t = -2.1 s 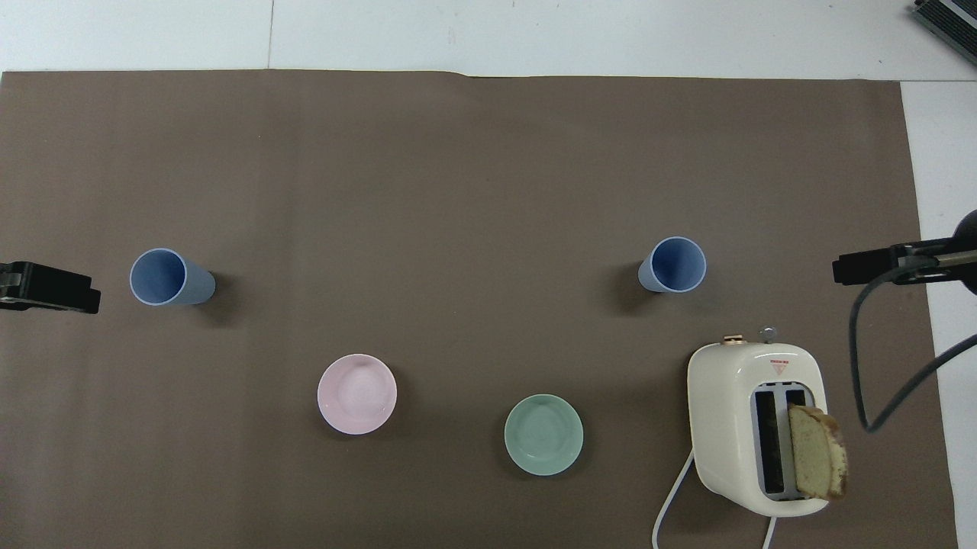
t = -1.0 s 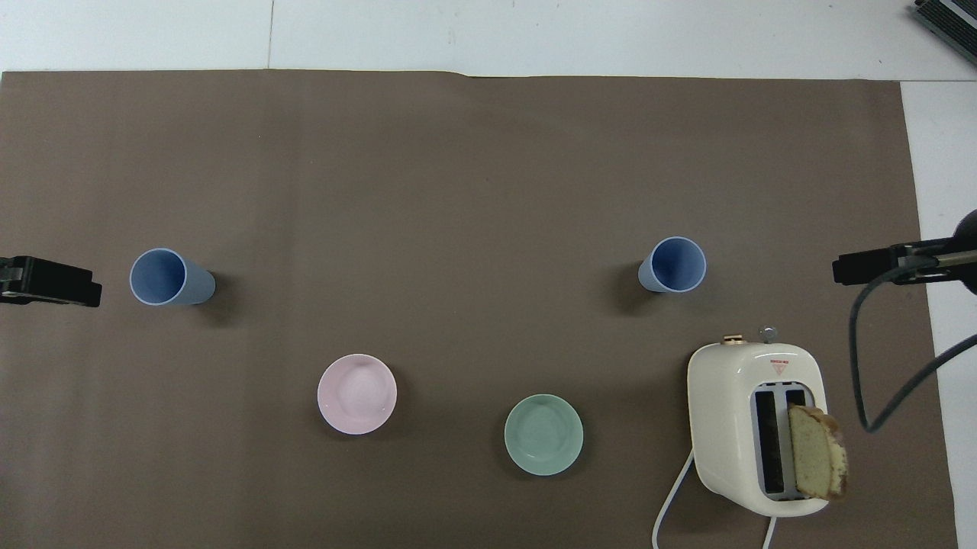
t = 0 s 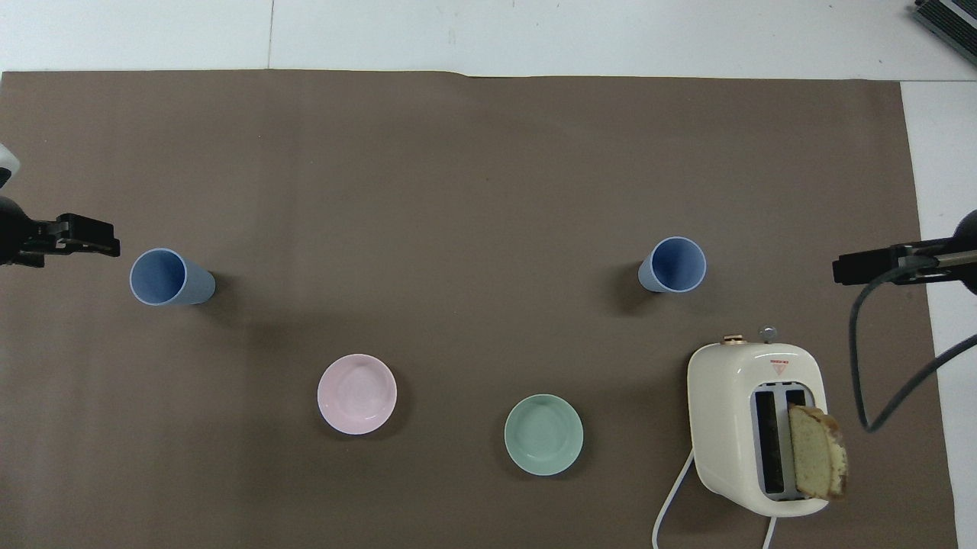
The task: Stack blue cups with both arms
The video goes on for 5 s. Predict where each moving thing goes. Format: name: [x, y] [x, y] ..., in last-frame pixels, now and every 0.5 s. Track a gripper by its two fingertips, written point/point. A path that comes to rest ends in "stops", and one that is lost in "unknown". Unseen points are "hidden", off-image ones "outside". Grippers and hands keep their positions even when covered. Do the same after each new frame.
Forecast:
blue cup: [169, 278] [169, 278] [169, 278] [173, 267] [200, 225] [334, 229] [422, 246] [449, 252] [456, 256] [450, 259] [449, 259]
robot's left gripper: [106, 246]/[33, 257] [137, 262]/[76, 276] [153, 273]/[100, 285] [141, 272]/[138, 273] [150, 227]/[147, 228] [307, 232]/[305, 233] [406, 255]/[403, 256] [425, 258]/[422, 259] [431, 262]/[428, 263] [444, 247]/[399, 263] [370, 217]/[309, 239]

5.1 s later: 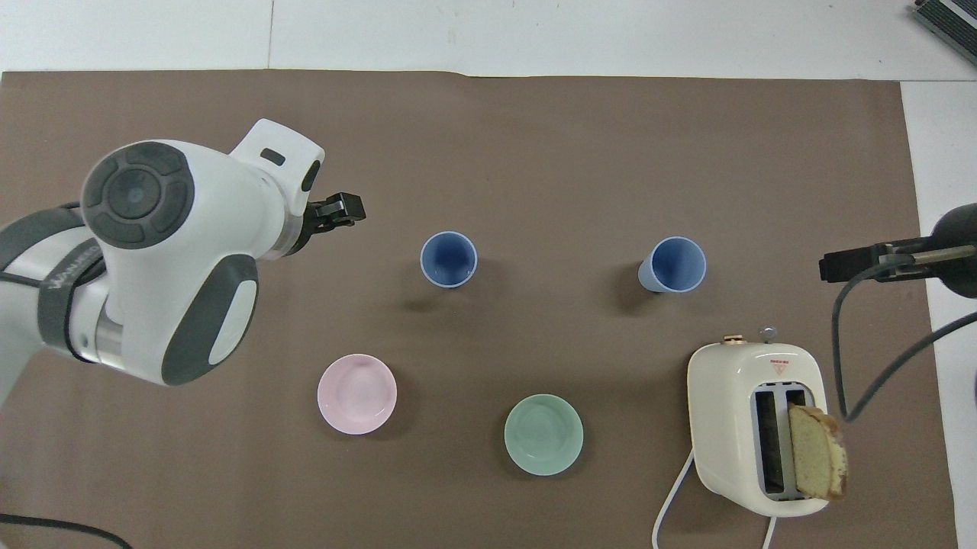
blue cup: [673, 265] [673, 265] [673, 265] [673, 265] [673, 265] [658, 252] [628, 228] [569, 206] [481, 215] [445, 244] [440, 253]
robot's left gripper: [347, 216]/[283, 236] [268, 224]/[199, 235] [188, 246]/[117, 244] [145, 249]/[63, 245] [99, 258]/[7, 254] [80, 262]/outside [72, 265]/outside stops
robot's right gripper: [913, 262]/[829, 270] [828, 255]/[759, 262] [757, 243]/[698, 251] [740, 253]/[684, 260] [731, 258]/[680, 264] [704, 263]/[696, 264] [655, 233]/[652, 233] [599, 219]/[596, 218] [509, 219]/[506, 218] [470, 256]/[467, 256] [474, 256]/[471, 255]

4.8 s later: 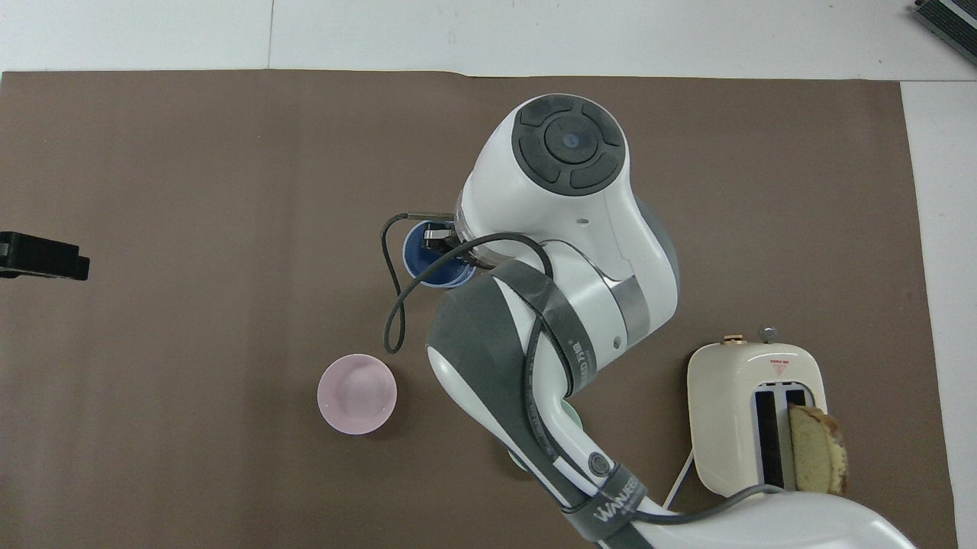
robot's right gripper: [470, 259]/[467, 258] [476, 254]/[473, 254] [477, 259]/[474, 259] [478, 261]/[475, 261] [490, 262]/[462, 257] [525, 247]/[464, 235] [644, 203]/[576, 192] [750, 187]/[673, 181] [858, 189]/[774, 192] [923, 221]/[831, 224] [936, 238]/[845, 240]

